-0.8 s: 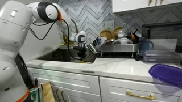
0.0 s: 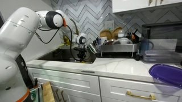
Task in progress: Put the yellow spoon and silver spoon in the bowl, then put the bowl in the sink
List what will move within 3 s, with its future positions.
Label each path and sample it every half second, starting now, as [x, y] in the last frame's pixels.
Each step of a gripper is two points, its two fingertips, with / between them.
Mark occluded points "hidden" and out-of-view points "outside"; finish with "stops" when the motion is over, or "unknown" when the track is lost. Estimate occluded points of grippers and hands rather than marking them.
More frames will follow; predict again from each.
gripper: [81, 62]/[81, 61] [82, 62]/[81, 62] [83, 61]/[80, 60] [80, 56]/[75, 54] [77, 50]/[72, 49] [77, 43]/[71, 44] [77, 38]/[70, 41]

